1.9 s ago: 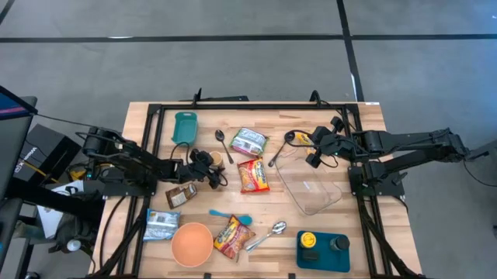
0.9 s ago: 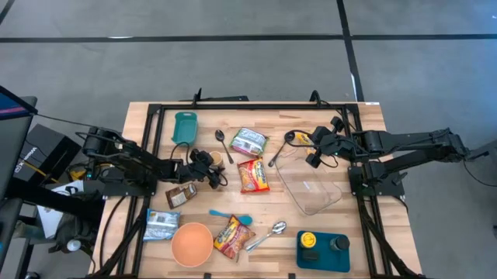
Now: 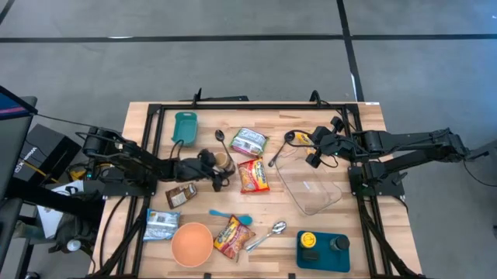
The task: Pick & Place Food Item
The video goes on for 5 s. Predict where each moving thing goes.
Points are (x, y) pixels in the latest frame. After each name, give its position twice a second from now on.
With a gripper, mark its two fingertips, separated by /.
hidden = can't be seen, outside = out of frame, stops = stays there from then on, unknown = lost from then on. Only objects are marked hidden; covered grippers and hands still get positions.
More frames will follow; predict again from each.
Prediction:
glass jar with tan lid: (223, 162) (232, 163) (242, 163) (255, 159) (259, 161) (264, 163) (268, 164) stops
robot's left gripper: (229, 161)/(234, 172) (243, 163)/(243, 176) (256, 159)/(257, 174) (263, 156)/(264, 171) (264, 160)/(265, 174) (269, 163)/(271, 177) stops
robot's right gripper: (308, 135)/(308, 135) (308, 135)/(308, 135) (308, 135)/(308, 135) (306, 135)/(306, 135) (293, 142)/(293, 142) (285, 156)/(285, 156) (286, 164)/(286, 164) (284, 163)/(284, 162) (284, 168)/(284, 157) (284, 172)/(283, 151) (274, 173)/(273, 153)

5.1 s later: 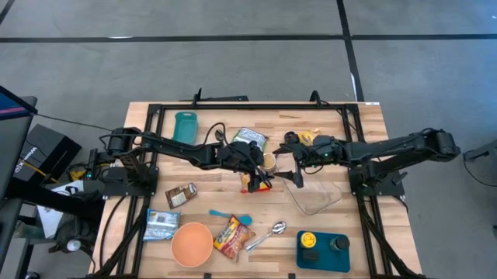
glass jar with tan lid: (268, 164) (269, 163) (271, 162) (272, 162) (271, 162) (271, 163) (271, 163) (271, 163) (272, 163) (278, 163) (283, 163)

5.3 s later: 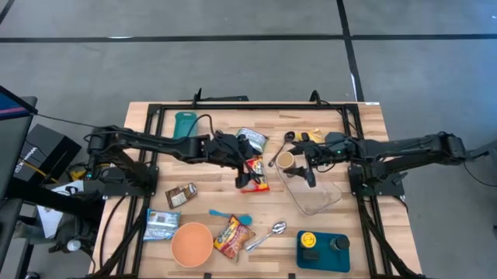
glass jar with tan lid: (287, 163) (295, 173) (303, 191) (310, 204) (311, 207) (311, 208) (311, 208) (311, 208) (311, 208) (313, 209) (318, 220)
robot's left gripper: (261, 155)/(263, 175) (251, 152)/(252, 173) (245, 148)/(246, 170) (235, 140)/(236, 163) (220, 136)/(220, 160) (211, 134)/(213, 156) (201, 135)/(205, 156) stops
robot's right gripper: (283, 170)/(282, 156) (293, 183)/(289, 167) (302, 204)/(295, 188) (311, 218)/(301, 202) (312, 220)/(302, 204) (312, 220)/(302, 204) (312, 220)/(302, 204) (312, 220)/(302, 204) (312, 220)/(302, 204) (312, 220)/(302, 204) (326, 236)/(312, 221)

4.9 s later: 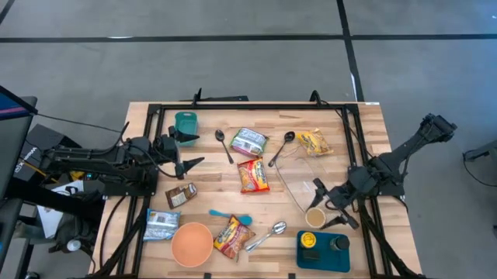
glass jar with tan lid: (317, 216) (325, 234) (332, 251) (329, 254) (326, 256) stops
robot's right gripper: (321, 230)/(308, 215) (339, 252)/(322, 238) (339, 265)/(323, 250) (333, 268)/(321, 252) (331, 269)/(320, 252) (327, 268)/(318, 251) stops

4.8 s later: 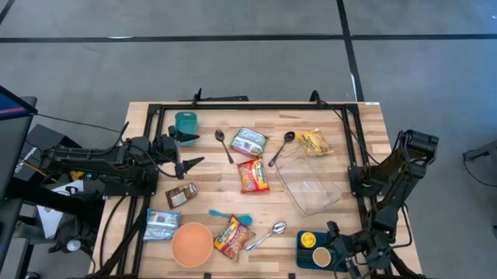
robot's right gripper: (324, 267)/(317, 250) (325, 268)/(318, 250) (326, 269)/(318, 251) (326, 269)/(318, 252) (328, 272)/(318, 251) (333, 273)/(321, 251) (332, 269)/(321, 247) (334, 266)/(322, 243) (324, 254)/(315, 233) (311, 244)/(305, 230) (298, 228)/(296, 224)

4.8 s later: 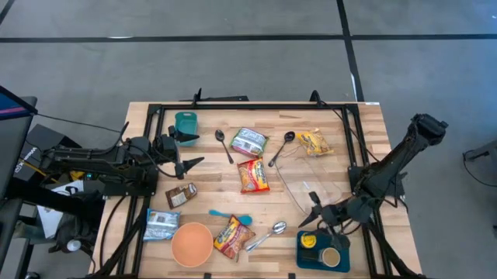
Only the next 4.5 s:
robot's left gripper: (200, 136)/(204, 157) (200, 137)/(204, 157) (200, 137)/(204, 157) (200, 136)/(204, 157) (200, 136)/(204, 156) (196, 128)/(197, 146) (198, 131)/(198, 148) (199, 130)/(200, 146) (211, 143)/(215, 152) (207, 168)/(210, 171)
robot's right gripper: (303, 235)/(299, 228) (297, 226)/(296, 224) (290, 213)/(290, 213) (284, 188)/(284, 187) (282, 171)/(282, 171) stops

